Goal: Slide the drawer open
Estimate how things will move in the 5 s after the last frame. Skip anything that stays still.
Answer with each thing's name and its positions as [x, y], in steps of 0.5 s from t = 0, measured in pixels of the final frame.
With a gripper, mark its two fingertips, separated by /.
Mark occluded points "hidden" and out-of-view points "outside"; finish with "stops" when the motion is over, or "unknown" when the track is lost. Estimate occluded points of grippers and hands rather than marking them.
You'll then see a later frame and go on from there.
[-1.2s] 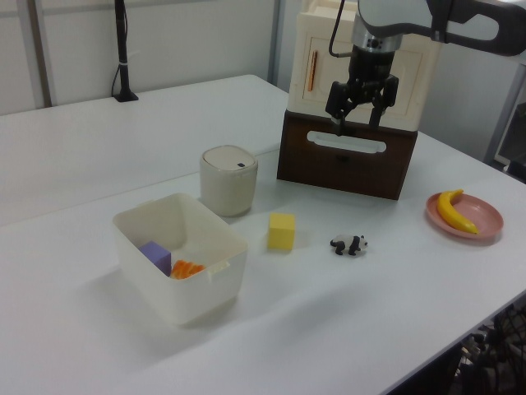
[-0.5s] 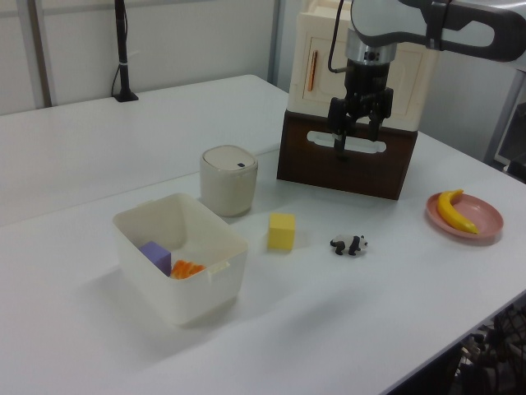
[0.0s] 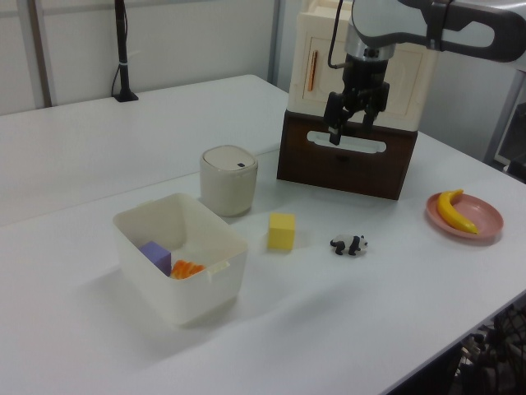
gripper: [365, 133]/[335, 143] [363, 134]/[349, 154] [360, 139]/[347, 160] [356, 135]/[343, 157] [351, 139]/[340, 162] [345, 140]/[334, 164] [338, 136]/[328, 159] [346, 136]/[335, 159] [344, 140]/[335, 158] [343, 144]/[337, 157] [345, 140]/[341, 148]

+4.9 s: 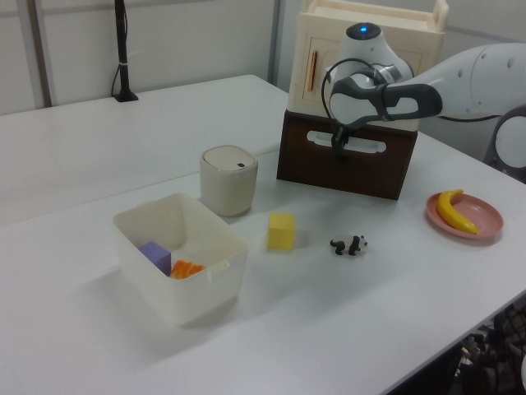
gripper: [344, 142]/[339, 151] [344, 141]/[342, 146] [343, 142]/[341, 146] [342, 143]/[341, 146] [341, 147]/[339, 150] [335, 158]/[334, 160] [314, 173]/[313, 173] [315, 174]/[315, 174] [345, 156]/[329, 173] [378, 122]/[344, 132] [377, 128]/[344, 135]

